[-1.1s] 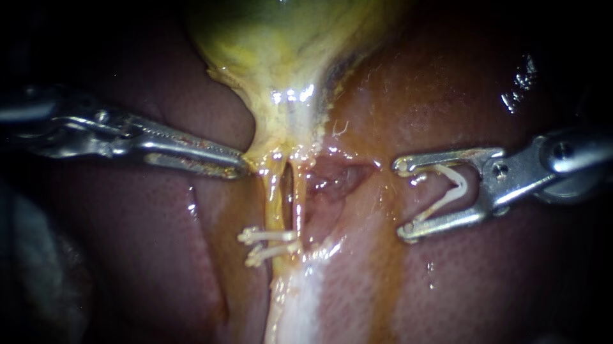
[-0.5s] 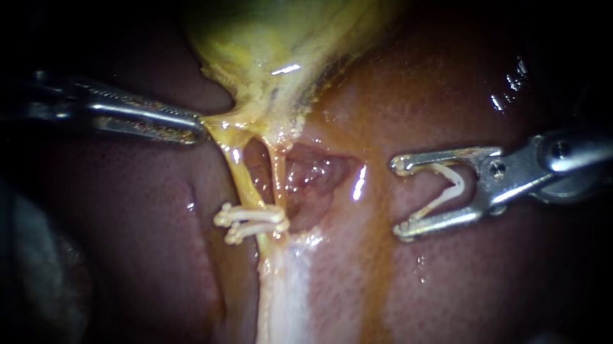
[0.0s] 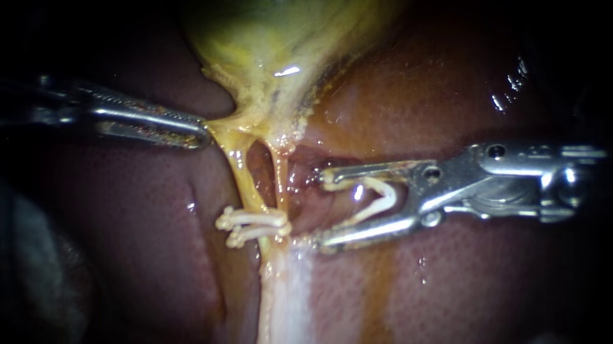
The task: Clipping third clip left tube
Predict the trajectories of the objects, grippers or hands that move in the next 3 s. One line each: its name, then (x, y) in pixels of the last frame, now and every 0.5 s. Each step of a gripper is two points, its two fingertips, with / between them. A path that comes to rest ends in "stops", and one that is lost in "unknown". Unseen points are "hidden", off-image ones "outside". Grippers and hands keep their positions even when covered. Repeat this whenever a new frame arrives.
white surgical clip: (366, 203) (333, 193) (299, 186) (261, 191) (233, 183) (238, 159) (241, 149)
yellow duct tube: (245, 183) (246, 185) (246, 185) (246, 185) (246, 183) (252, 173) (256, 173)
white surgical clip: (252, 219) (252, 220) (253, 222) (254, 223) (254, 224) (252, 201) (253, 195)
white surgical clip: (259, 233) (260, 235) (261, 236) (261, 236) (262, 236) (259, 216) (259, 211)
right gripper: (320, 177)/(314, 245) (293, 169)/(284, 228) (263, 165)/(253, 216) (222, 172)/(214, 223) (195, 164)/(185, 210) (194, 147)/(186, 177) (197, 145)/(193, 159)

